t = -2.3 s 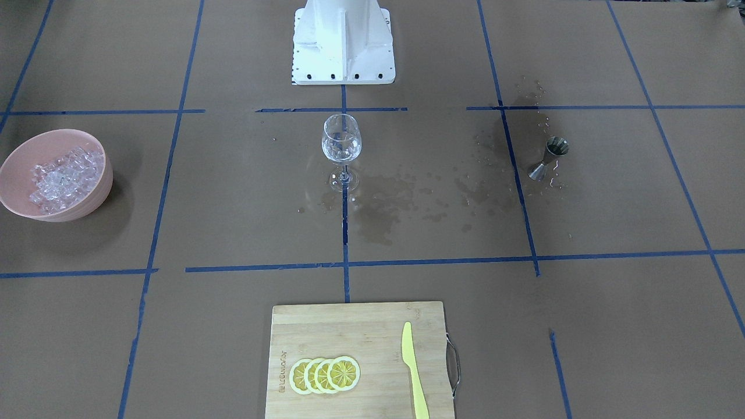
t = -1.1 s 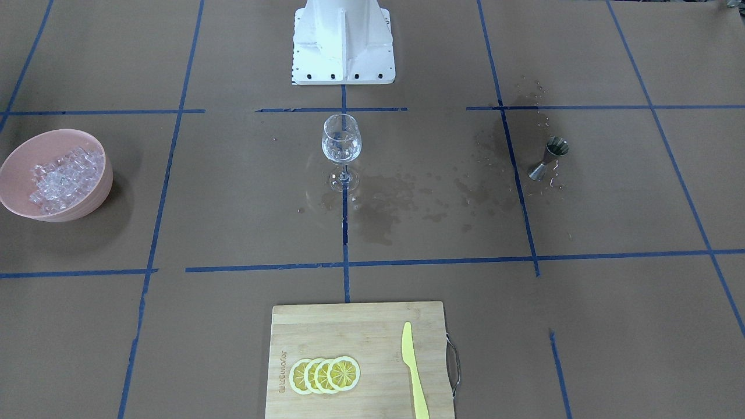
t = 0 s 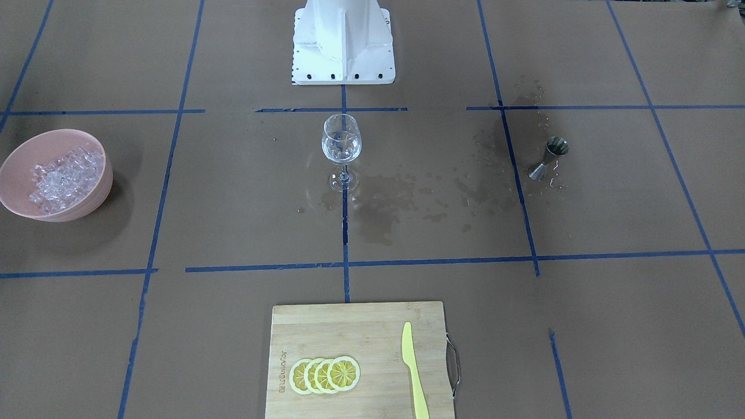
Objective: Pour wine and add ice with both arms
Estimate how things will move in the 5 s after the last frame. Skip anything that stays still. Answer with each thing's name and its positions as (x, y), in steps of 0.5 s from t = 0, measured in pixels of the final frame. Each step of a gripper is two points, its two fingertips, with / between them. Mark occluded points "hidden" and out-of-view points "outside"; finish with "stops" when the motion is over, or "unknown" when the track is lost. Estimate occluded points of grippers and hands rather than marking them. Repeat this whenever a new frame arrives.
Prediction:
robot's left gripper: outside (718, 185)/(672, 168) (637, 174)/(595, 161) (605, 140)/(566, 131) (589, 129)/(551, 122) (587, 131)/(548, 126) (580, 139)/(542, 135) (573, 145)/(535, 142) (567, 151)/(529, 149) (562, 158)/(525, 156) (573, 162)/(535, 161)

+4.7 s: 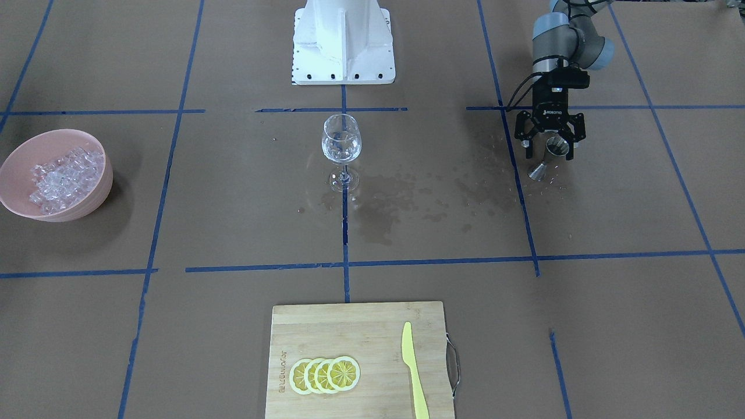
steel jigger: (549, 157) (549, 157) (549, 157) (549, 157) (549, 157) (546, 154) (528, 150) (497, 144) (449, 136) (415, 130) (403, 130)
robot's left gripper: (568, 161)/(530, 159) (573, 163)/(535, 162) (571, 165)/(536, 165) (563, 168)/(538, 167) (552, 170)/(543, 169) (549, 166)/(540, 165) (539, 161)/(530, 160) (499, 160)/(489, 158) (445, 151)/(434, 148) (415, 148)/(404, 146) (411, 147)/(400, 146)

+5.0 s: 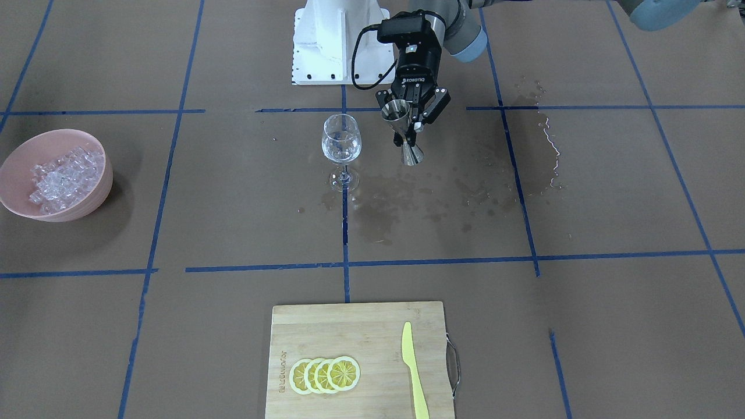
steel jigger: (403, 130) (391, 126) (379, 122) (378, 121) (381, 122) (384, 122) (380, 116) (377, 110) (430, 116) (493, 125) (550, 134)
robot's left gripper: (411, 146)/(400, 146) (396, 140)/(387, 140) (384, 133)/(376, 135) (382, 134)/(377, 136) (386, 133)/(383, 136) (392, 132)/(391, 136) (389, 129)/(389, 134) (383, 119)/(382, 125) (434, 117)/(426, 123) (514, 141)/(503, 143) (581, 149)/(570, 147)

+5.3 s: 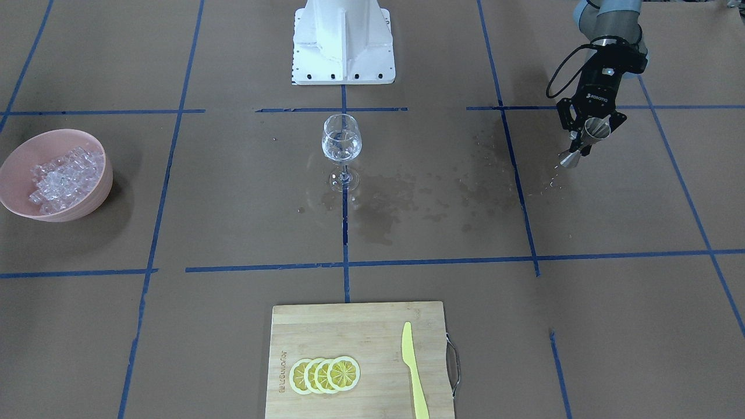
steel jigger: (585, 140) (581, 147) (577, 155) (570, 155) (562, 155) stops
robot's left gripper: (584, 156)/(575, 153) (582, 166)/(573, 163) (574, 169)/(565, 167) (564, 170)/(556, 167) (558, 168)/(550, 165) (557, 167)/(549, 165) (557, 168)/(549, 166) (561, 169)/(546, 165) (572, 166)/(536, 157) (568, 155)/(533, 142) (580, 136)/(546, 122)

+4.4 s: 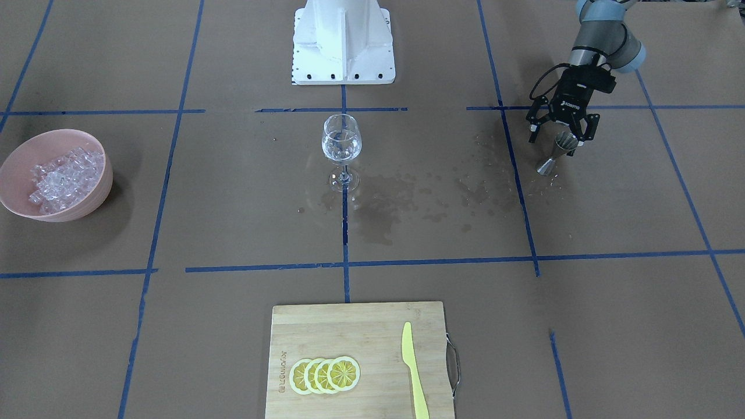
clear ice cube: (58, 170) (58, 170) (58, 170) (58, 170) (58, 170) (58, 170) (58, 170) (58, 168) (57, 166) (89, 163) (193, 150)
robot's left gripper: (567, 157)/(532, 145) (579, 138)/(545, 124) (603, 124)/(569, 110) (643, 135)/(608, 119) (668, 153)/(634, 140) (670, 153)/(637, 139) (671, 151)/(638, 136) (672, 150)/(638, 135) (672, 150)/(638, 135) (671, 149)/(637, 133) (682, 152)/(647, 136)
robot's right gripper: outside outside outside (26, 151)/outside (52, 157)/(6, 164) (67, 170)/(23, 172) (74, 176)/(33, 177) (70, 178)/(44, 179) (65, 176)/(54, 176) (88, 162)/(77, 163) (207, 150)/(198, 150)

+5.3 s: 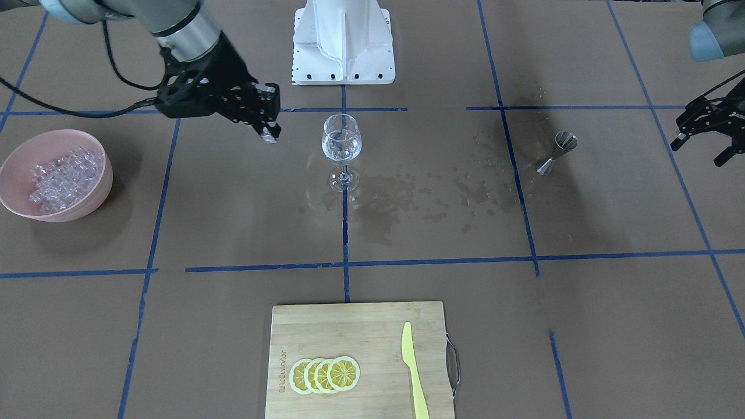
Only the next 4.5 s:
clear ice cube: (269, 137) (297, 129) (325, 120) (341, 120) (341, 131) (341, 142) stops
robot's left gripper: (714, 164)/(674, 149) outside/(720, 168) outside/(731, 168) outside/(733, 167) outside/(733, 166) outside/(733, 167) outside outside outside outside
robot's right gripper: (278, 134)/(268, 135) (336, 111)/(326, 112) (345, 110)/(335, 110) (350, 114)/(340, 115) (357, 114)/(327, 115) (305, 125)/(267, 124) (189, 147)/(144, 146) (27, 170)/outside outside outside

